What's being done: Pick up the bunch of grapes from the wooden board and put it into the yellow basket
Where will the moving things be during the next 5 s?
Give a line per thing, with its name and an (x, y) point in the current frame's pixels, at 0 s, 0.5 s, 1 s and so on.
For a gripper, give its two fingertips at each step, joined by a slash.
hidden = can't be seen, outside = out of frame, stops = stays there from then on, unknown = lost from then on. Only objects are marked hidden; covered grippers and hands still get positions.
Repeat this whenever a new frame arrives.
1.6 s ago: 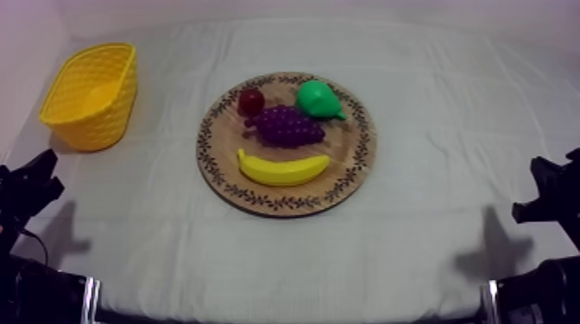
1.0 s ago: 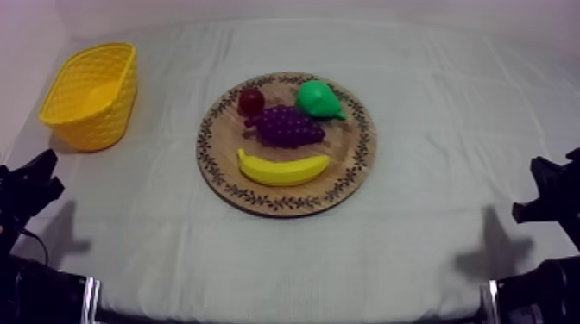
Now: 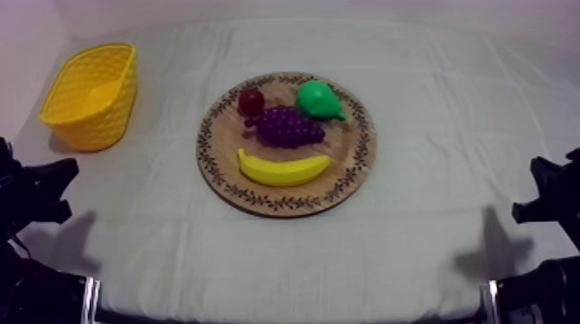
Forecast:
robot's left gripper: (74, 172)/(74, 172) (89, 151)/(89, 151) (117, 104)/(117, 104) (190, 73)/(190, 73) (247, 71)/(247, 71) (272, 76)/(272, 77) (271, 73)/(281, 100) (274, 68)/(290, 116) (277, 85)/(293, 133) (277, 98)/(293, 142) (282, 110)/(295, 144)

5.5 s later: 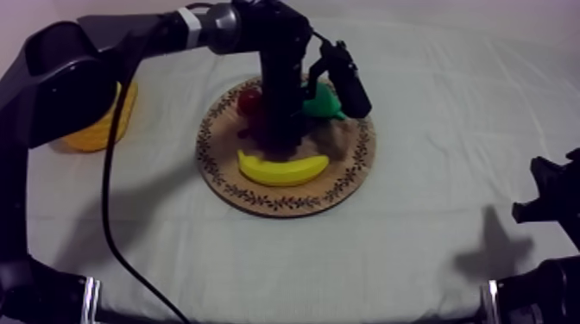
purple bunch of grapes: (282, 127) (275, 91) (242, 59) (191, 35) (141, 36) (93, 43) (79, 59) (87, 79) (96, 100) (100, 109) (100, 109)
robot's left gripper: (275, 115)/(288, 144) (271, 79)/(287, 112) (251, 49)/(273, 82) (187, 26)/(214, 47) (101, 36)/(129, 45) (58, 46)/(87, 47) (74, 68)/(102, 68) (81, 88)/(114, 88) (72, 80)/(105, 78) (65, 75)/(76, 73) (54, 106)/(55, 106)

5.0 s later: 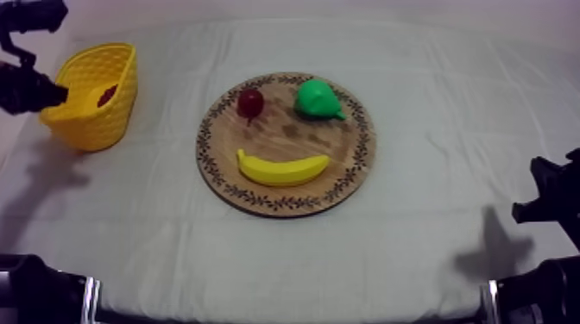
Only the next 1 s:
robot's left gripper: (54, 106)/(55, 106) (53, 164)/(53, 164) (53, 174)/(53, 174)

